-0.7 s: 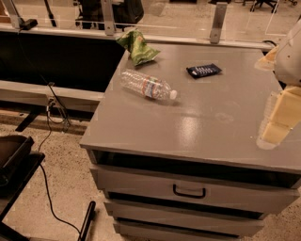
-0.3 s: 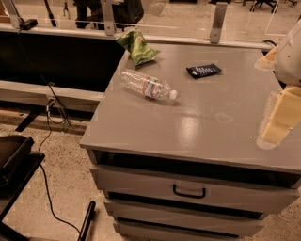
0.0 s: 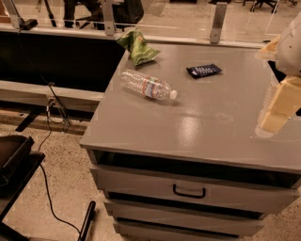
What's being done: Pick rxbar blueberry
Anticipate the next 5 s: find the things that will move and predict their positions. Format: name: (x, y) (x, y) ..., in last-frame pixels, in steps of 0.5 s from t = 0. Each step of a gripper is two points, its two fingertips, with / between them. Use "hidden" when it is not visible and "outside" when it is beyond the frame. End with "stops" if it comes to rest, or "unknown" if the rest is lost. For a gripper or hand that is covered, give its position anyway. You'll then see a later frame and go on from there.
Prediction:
robot gripper: (263, 134)/(258, 56) (245, 99)/(245, 35) (226, 80)/(230, 27) (208, 67)/(216, 26) (205, 64)/(215, 29) (208, 68)/(221, 36) (204, 73)/(217, 45) (199, 77)/(212, 51) (196, 78)/(208, 56) (196, 77)/(202, 67) (204, 72)/(207, 65)

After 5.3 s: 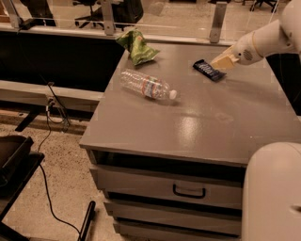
dark blue snack bar: (209, 71) (209, 71) (209, 71) (209, 71) (209, 71) (209, 71) (209, 71) (208, 71) (204, 72) (199, 73) (198, 71)
robot gripper: (213, 66)/(213, 62) (217, 59)/(215, 55) (219, 55)/(217, 50) (216, 59)/(214, 55) (209, 68)/(215, 55) (203, 78)/(218, 54) (201, 81)/(220, 56) (200, 82)/(214, 65) (200, 81)/(206, 72) (200, 80)/(203, 74) (199, 78)/(201, 72)

